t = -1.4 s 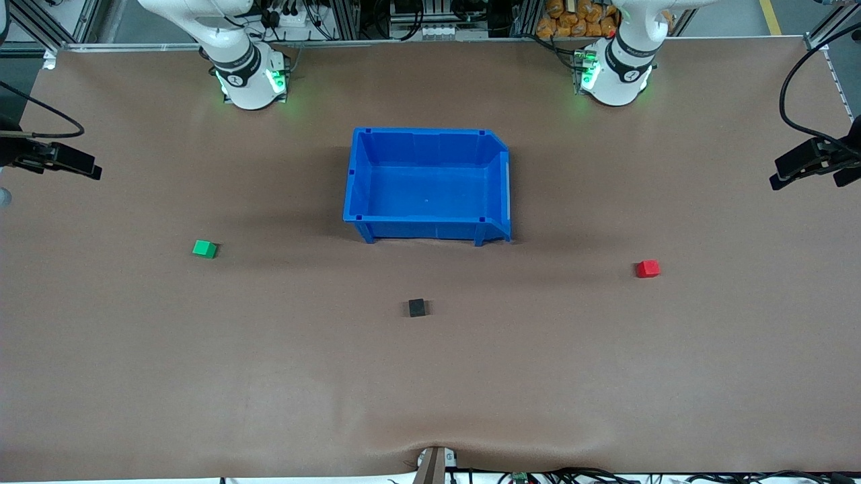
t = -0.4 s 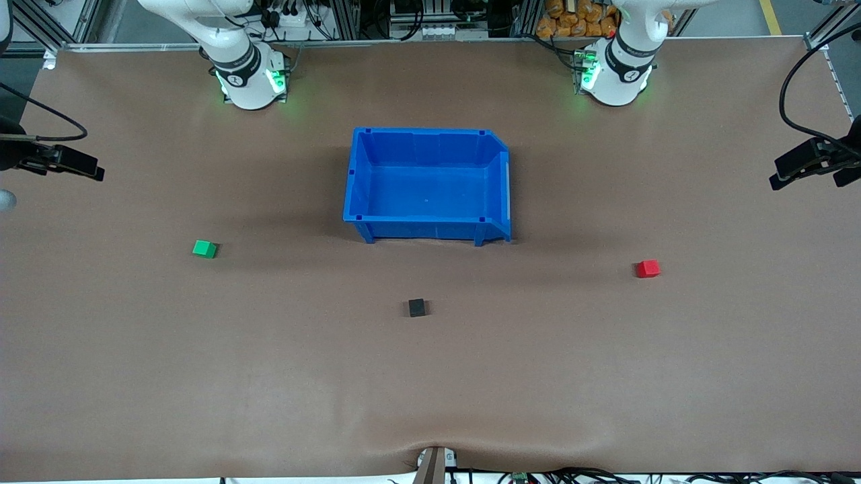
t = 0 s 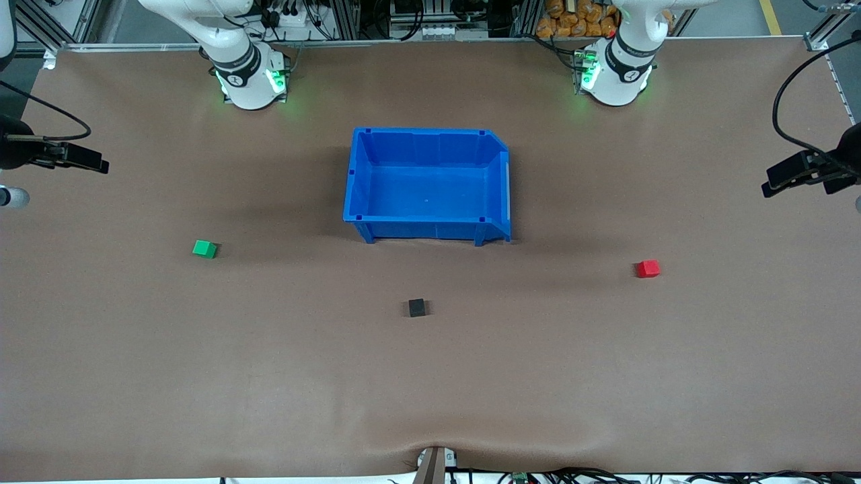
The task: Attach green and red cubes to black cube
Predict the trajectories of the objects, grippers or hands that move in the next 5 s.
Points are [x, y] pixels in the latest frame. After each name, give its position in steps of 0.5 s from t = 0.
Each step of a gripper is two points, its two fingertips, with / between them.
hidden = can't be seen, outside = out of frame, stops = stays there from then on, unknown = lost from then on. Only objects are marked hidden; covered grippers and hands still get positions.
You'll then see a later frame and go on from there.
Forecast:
robot's left gripper: [769, 196]/[827, 191] [756, 224]/[809, 219] [749, 227]/[801, 222] [744, 236]/[793, 230] [728, 256]/[774, 247] [701, 278]/[743, 267] [679, 289]/[718, 278] [650, 291]/[686, 282] [638, 285]/[673, 277] [639, 281]/[668, 275] [645, 279]/[670, 274]
robot's right gripper: [58, 164]/[107, 168] [87, 177]/[131, 180] [117, 197]/[157, 201] [134, 215]/[171, 220] [147, 226]/[182, 233] [159, 237]/[193, 244] [166, 242]/[199, 250] [172, 247]/[204, 254] [182, 248]/[214, 255] stops

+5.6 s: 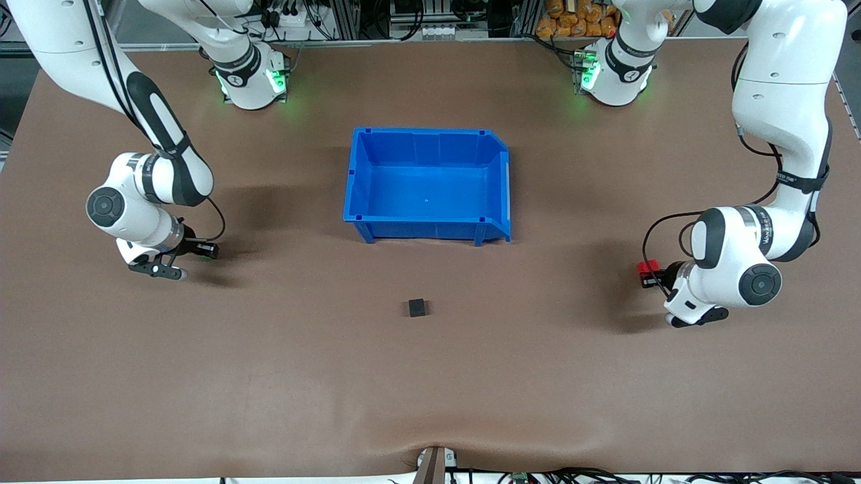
green cube: [204, 249] [199, 251] [185, 251] [170, 257] [176, 259] [185, 261] [195, 264] [206, 269] [217, 276] [228, 284] [241, 292]
red cube: [648, 269] [645, 273] [641, 279] [599, 298] [558, 321] [514, 330] [482, 332] [465, 327] [451, 318] [439, 310] [435, 308]
robot's left gripper: [645, 278]/[660, 275] [643, 279]/[656, 276] [641, 289]/[654, 283] [603, 308]/[612, 296] [565, 331]/[569, 316] [512, 337]/[513, 322] [486, 337]/[485, 322] [466, 330]/[464, 315] [453, 320]/[451, 306] [445, 315]/[444, 300] [442, 312]/[441, 298]
robot's right gripper: [200, 252]/[213, 255] [197, 256]/[211, 256] [181, 256]/[196, 254] [167, 261]/[183, 256] [172, 264]/[187, 258] [183, 267]/[198, 260] [190, 269]/[205, 261] [197, 275]/[211, 265] [213, 280]/[226, 268] [224, 296]/[234, 281] [237, 298]/[245, 283]

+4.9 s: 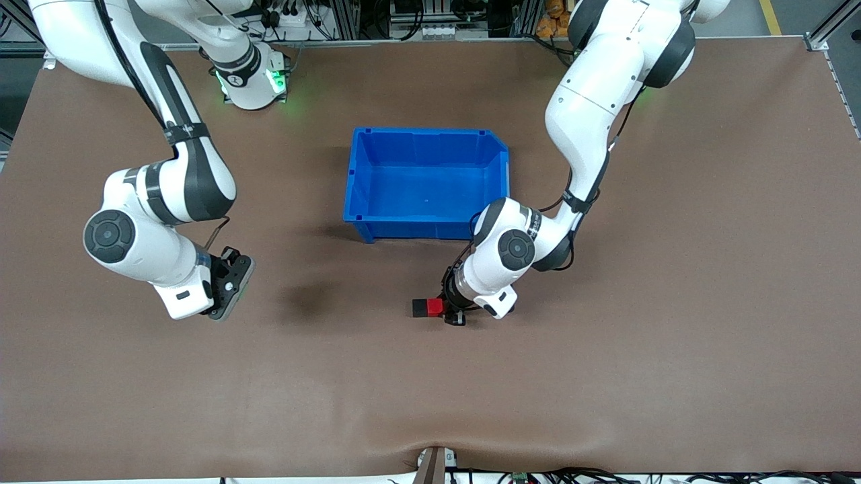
green cube: [237, 290] [251, 297] [285, 297] [322, 296] [359, 299] [386, 303] hidden hidden hidden hidden hidden
robot's left gripper: [442, 312]/[441, 298] [442, 313]/[441, 298] [439, 311]/[438, 297] [441, 319]/[440, 289] [457, 335]/[455, 299] [490, 344]/[491, 306] [526, 346]/[531, 306] [590, 341]/[603, 301] [640, 318]/[659, 277] [705, 274]/[735, 239] [713, 259]/[751, 231]
robot's right gripper: [234, 298]/[243, 282] [250, 306]/[256, 290] [284, 313]/[289, 296] [315, 310]/[320, 294] [347, 313]/[350, 297] [370, 316]/[373, 300] [386, 313]/[390, 298] [393, 315]/[397, 301] [398, 314]/[402, 300] stops

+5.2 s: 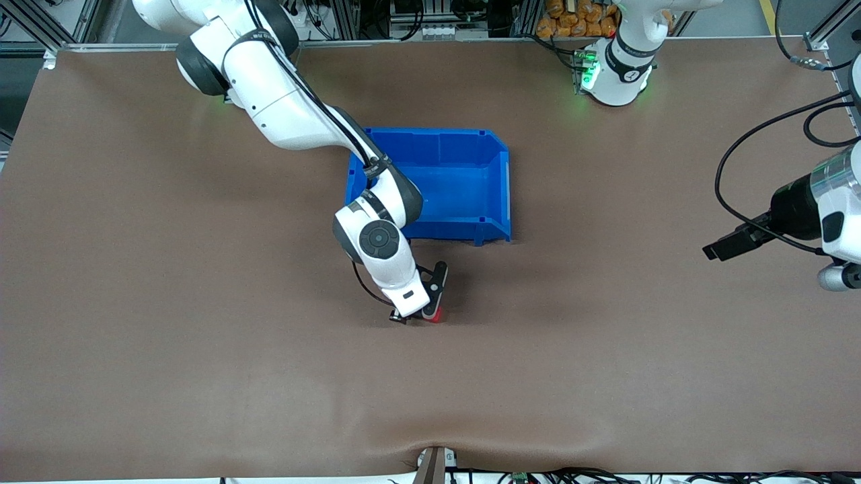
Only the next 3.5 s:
robot's left gripper: [712, 253]/[753, 229] [734, 234]/[784, 222] [751, 208]/[802, 199] [734, 195]/[788, 192] [720, 176]/[772, 173] [749, 181]/[809, 175] [739, 167]/[797, 164] [749, 166]/[807, 164]
robot's right gripper: [407, 316]/[414, 294] [404, 325]/[415, 292] [364, 324]/[383, 290] [286, 321]/[322, 290] [171, 283]/[218, 257] [69, 215]/[122, 200] [50, 164]/[104, 160] [38, 154]/[94, 153]

